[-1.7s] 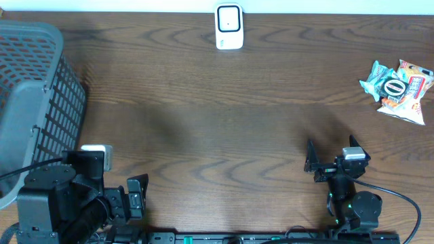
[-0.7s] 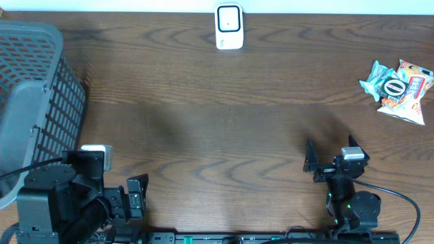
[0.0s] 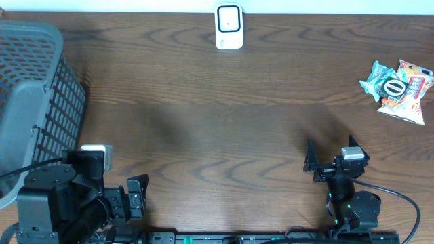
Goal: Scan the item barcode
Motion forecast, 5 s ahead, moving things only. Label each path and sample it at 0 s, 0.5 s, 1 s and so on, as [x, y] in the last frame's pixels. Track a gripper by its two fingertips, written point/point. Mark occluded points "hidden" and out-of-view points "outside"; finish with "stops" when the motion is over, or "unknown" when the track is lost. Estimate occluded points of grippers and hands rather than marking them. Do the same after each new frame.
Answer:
left gripper: [92, 171]/[147, 174] [92, 171]/[148, 175] [94, 167]/[149, 170] [103, 146]/[152, 149] [108, 143]/[153, 147] [111, 133]/[153, 138] [115, 130]/[156, 135] [117, 130]/[157, 134] [116, 132]/[156, 135] [116, 135]/[155, 136] [116, 136]/[154, 137]

